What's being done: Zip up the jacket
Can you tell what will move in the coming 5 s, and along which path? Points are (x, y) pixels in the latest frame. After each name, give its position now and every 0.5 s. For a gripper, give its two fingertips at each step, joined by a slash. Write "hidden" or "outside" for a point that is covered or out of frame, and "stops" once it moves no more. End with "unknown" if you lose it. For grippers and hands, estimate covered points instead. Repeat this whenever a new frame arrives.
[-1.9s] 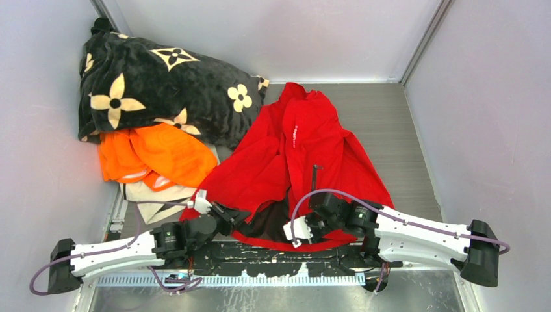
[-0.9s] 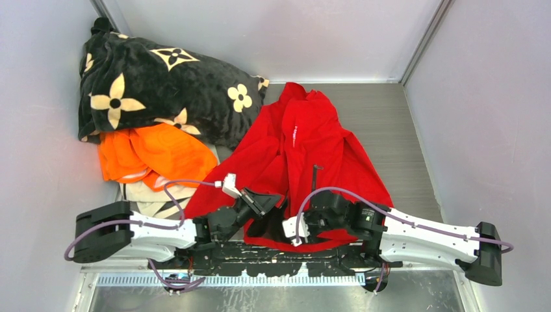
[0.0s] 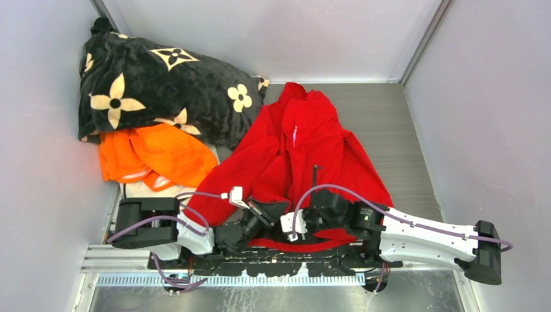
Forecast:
robot's left gripper: (287, 201)/(287, 201) (286, 201)/(286, 201) (286, 201)/(286, 201) (285, 198)/(285, 198) (279, 201)/(279, 201) (280, 199)/(280, 199) (279, 198)/(279, 198) stops

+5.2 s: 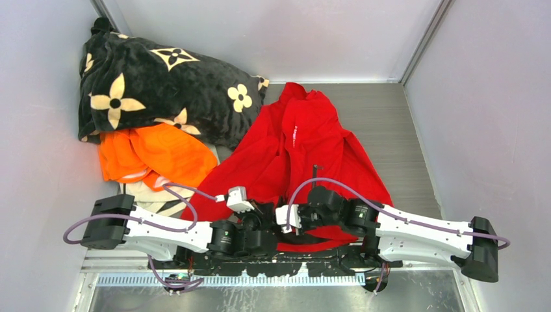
robot's left gripper: (271, 202)/(271, 202) (267, 210)/(267, 210) (270, 211)/(270, 211) (271, 210)/(271, 210) (271, 210)/(271, 210) (271, 208)/(271, 208) (263, 196)/(263, 196) (267, 179)/(267, 179) (272, 174)/(272, 174) stops
robot's right gripper: (287, 219)/(287, 219) (284, 227)/(284, 225) (284, 223)/(285, 215) (277, 217)/(287, 209) (275, 217)/(282, 214) (278, 218)/(278, 218) (274, 206)/(274, 206) (275, 195)/(275, 195) (280, 192)/(280, 192) stops

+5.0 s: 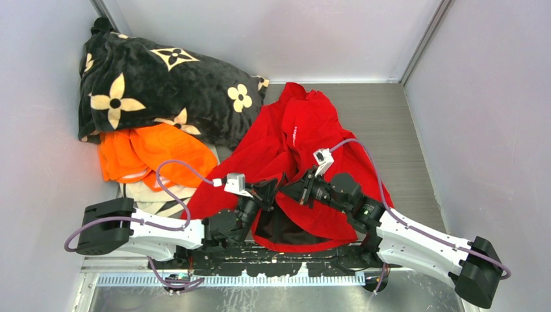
robot's left gripper: (275, 177)/(275, 177) (274, 176)/(274, 176) (274, 177)/(274, 177) (273, 178)/(273, 178) (273, 181)/(273, 181) (273, 183)/(273, 183) (271, 187)/(271, 187) (270, 191)/(270, 191) (269, 193)/(269, 193) (271, 197)/(271, 197) (272, 201)/(272, 201)

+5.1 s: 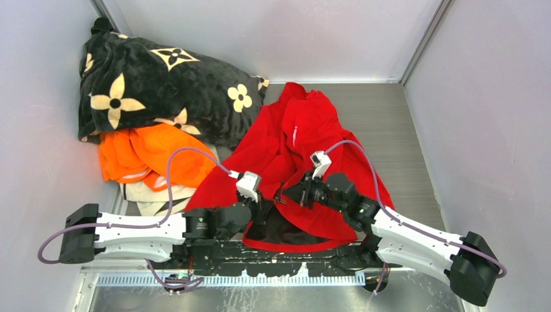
robot's left gripper: (272, 201)/(272, 201) (270, 199)/(270, 199) (276, 204)/(276, 204) (273, 203)/(273, 204) (266, 207)/(273, 210) (266, 194)/(277, 210) (273, 194)/(279, 207) (270, 190)/(276, 203) (273, 195)/(273, 195) (274, 207)/(274, 207) (277, 219)/(277, 219)

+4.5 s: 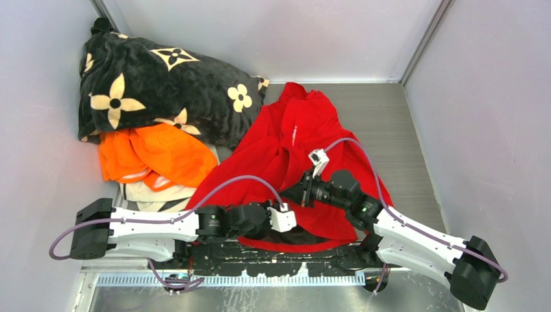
robot's left gripper: (274, 207)/(274, 207) (278, 220)/(278, 220) (276, 229)/(276, 229) stops
robot's right gripper: (281, 192)/(281, 192) (283, 200)/(283, 200) (281, 205)/(282, 205) (290, 223)/(291, 206) (291, 245)/(285, 228) (281, 242)/(274, 227) (277, 232)/(274, 224) (276, 228)/(276, 228) (277, 225)/(277, 225) (277, 222)/(277, 222) (277, 218)/(277, 218)

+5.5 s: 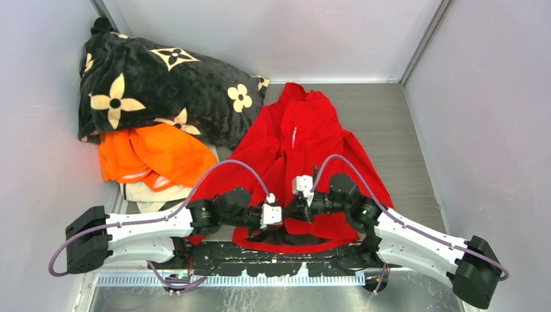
robot's left gripper: (278, 229)/(278, 229) (277, 225)/(277, 225) (278, 229)/(278, 229) (280, 218)/(280, 218) (277, 218)/(277, 218) (279, 224)/(279, 224) (281, 210)/(281, 210) (280, 212)/(280, 212) (274, 213)/(278, 224) (263, 214)/(271, 218) (259, 225)/(264, 219)
robot's right gripper: (279, 212)/(279, 212) (280, 207)/(280, 207) (276, 213)/(276, 213) (282, 204)/(282, 204) (279, 201)/(279, 201) (275, 208)/(275, 208) (285, 191)/(285, 191) (280, 193)/(280, 193) (283, 187)/(283, 187) (279, 203)/(279, 203) (275, 203)/(275, 203)

